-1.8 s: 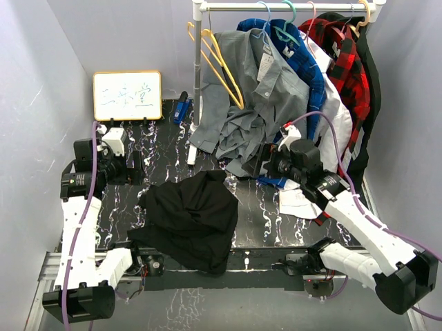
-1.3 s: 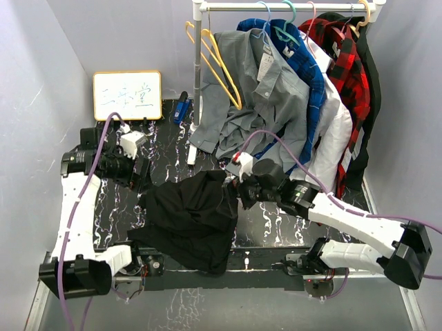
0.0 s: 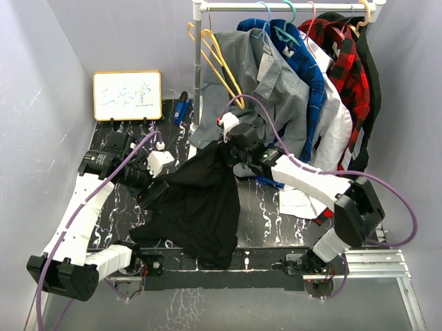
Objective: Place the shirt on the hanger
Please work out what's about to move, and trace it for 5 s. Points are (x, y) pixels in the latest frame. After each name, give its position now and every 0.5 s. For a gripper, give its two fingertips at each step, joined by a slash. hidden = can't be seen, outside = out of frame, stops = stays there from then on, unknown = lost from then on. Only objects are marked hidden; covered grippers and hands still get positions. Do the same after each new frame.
black shirt: (198, 208) (214, 192) (218, 191) (218, 190) (218, 190) (218, 190) (218, 190) (217, 189) stops
yellow hanger: (217, 63) (206, 55) (213, 55) stops
robot's left gripper: (145, 185)/(158, 206) (148, 195)/(156, 217) (179, 189)/(180, 216) (199, 197)/(197, 224) (206, 204)/(204, 231) (205, 217)/(205, 218) (211, 205)/(211, 206) (221, 187)/(221, 188) (231, 166)/(231, 168) (206, 164)/(207, 170) (180, 182)/(181, 188)
robot's right gripper: (223, 155)/(224, 154) (248, 146)/(249, 146) (239, 157)/(261, 153) (251, 198)/(270, 195) (259, 221)/(276, 222) (257, 226)/(275, 227) (253, 232)/(270, 232) (252, 233)/(270, 230) (251, 223)/(270, 222) (232, 222)/(252, 217) (231, 214)/(256, 208)

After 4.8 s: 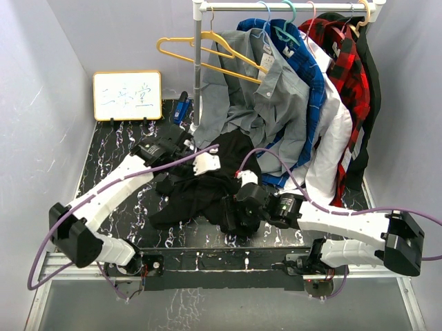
robot's left gripper: (186, 175)/(187, 181) (180, 185)/(182, 191) (184, 187)/(185, 193) (188, 184)/(190, 191) (204, 187)/(205, 194) (203, 203)/(202, 210) (206, 200)/(206, 202) (204, 198)/(204, 203) (205, 193)/(205, 197) (204, 193)/(204, 194) (214, 169)/(214, 170)
robot's right gripper: (225, 221)/(248, 213) (234, 216)/(259, 211) (242, 217)/(251, 215) (250, 197)/(251, 197) (252, 207)/(253, 207) stops

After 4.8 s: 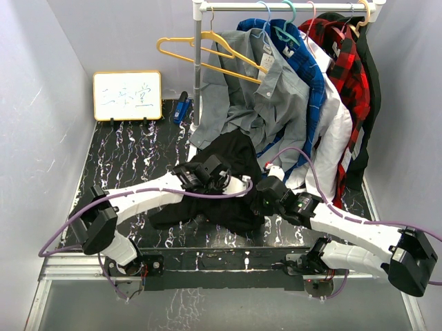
robot's left gripper: (211, 176)/(211, 178) (216, 174)/(215, 182) (203, 201)/(202, 208) (207, 194)/(207, 201) (206, 198)/(205, 204) (209, 196)/(208, 197) (214, 180)/(214, 181) (220, 169)/(219, 170) (226, 157)/(224, 177) (221, 158)/(216, 181) (221, 172)/(216, 186)

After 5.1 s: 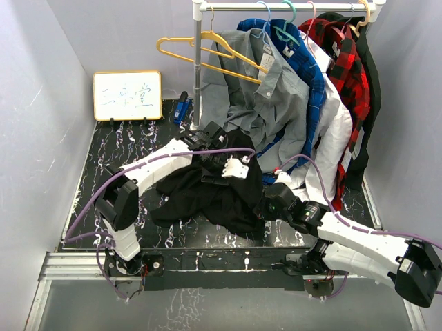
black shirt: (215, 186) (215, 186) (215, 186) (213, 185) (206, 183) (192, 161) (190, 163) (195, 188) (193, 188) (191, 186) (187, 183)
robot's left gripper: (223, 172)/(219, 185) (222, 178)/(220, 186) (223, 179)/(223, 180) (220, 171)/(220, 173) (201, 162)/(201, 164) (170, 109)/(170, 110) (171, 110)/(172, 112) (193, 168)/(194, 169) (188, 162)/(188, 163) (180, 155)/(181, 157) (176, 148)/(177, 149)
robot's right gripper: (254, 210)/(255, 210) (254, 210)/(255, 210) (255, 210)/(256, 210) (253, 209)/(254, 209) (233, 177)/(234, 176) (212, 119)/(213, 118) (220, 129)/(221, 129) (220, 171)/(238, 172) (242, 164)/(267, 162) (234, 180)/(254, 168) (219, 189)/(231, 182)

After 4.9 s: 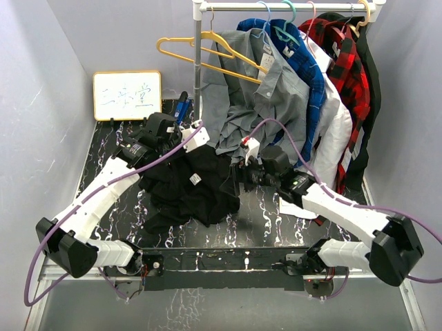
yellow hanger: (212, 54) (212, 54) (212, 54) (212, 54) (212, 54) (212, 54) (212, 54) (211, 54) (213, 55) (223, 53) (232, 53)
robot's left gripper: (176, 148)/(177, 149) (177, 148)/(178, 150) (180, 153)/(181, 154) (183, 148)/(184, 149) (182, 146)/(182, 147) (170, 140)/(171, 141) (169, 142)/(170, 143) (169, 143)/(170, 144) stops
robot's right gripper: (220, 186)/(233, 178) (210, 178)/(211, 177) (216, 174)/(216, 174) (210, 177)/(209, 184) (208, 159)/(218, 154) (220, 111)/(245, 97) (224, 68)/(249, 50) (233, 64)/(254, 50) (233, 66)/(243, 60) (235, 65)/(236, 65) (246, 58)/(248, 58)

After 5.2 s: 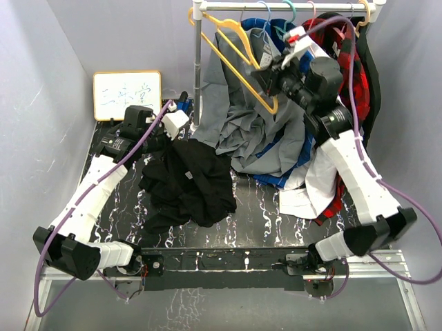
yellow hanger: (236, 54) (254, 133) (254, 173) (250, 168) (249, 160) (236, 157) (225, 157) (217, 169) (213, 175) (216, 171) (207, 172)
robot's left gripper: (171, 147)/(172, 148) (179, 142)/(180, 143) (179, 126)/(180, 127) (180, 130)/(181, 131) (188, 124)/(189, 125) (195, 122)/(196, 123) (190, 118)/(191, 118) (183, 118)/(184, 119) (174, 128)/(175, 129) (181, 138)/(182, 139) (179, 139)/(180, 140)
robot's right gripper: (253, 71)/(254, 71) (278, 155)/(279, 155) (277, 193)/(278, 193) (270, 179)/(271, 179) (271, 167)/(272, 167) (241, 171)/(242, 171) (238, 167)/(239, 166) (226, 174)/(228, 174) (223, 183)/(225, 183) (227, 184)/(229, 184) (209, 187)/(210, 187)

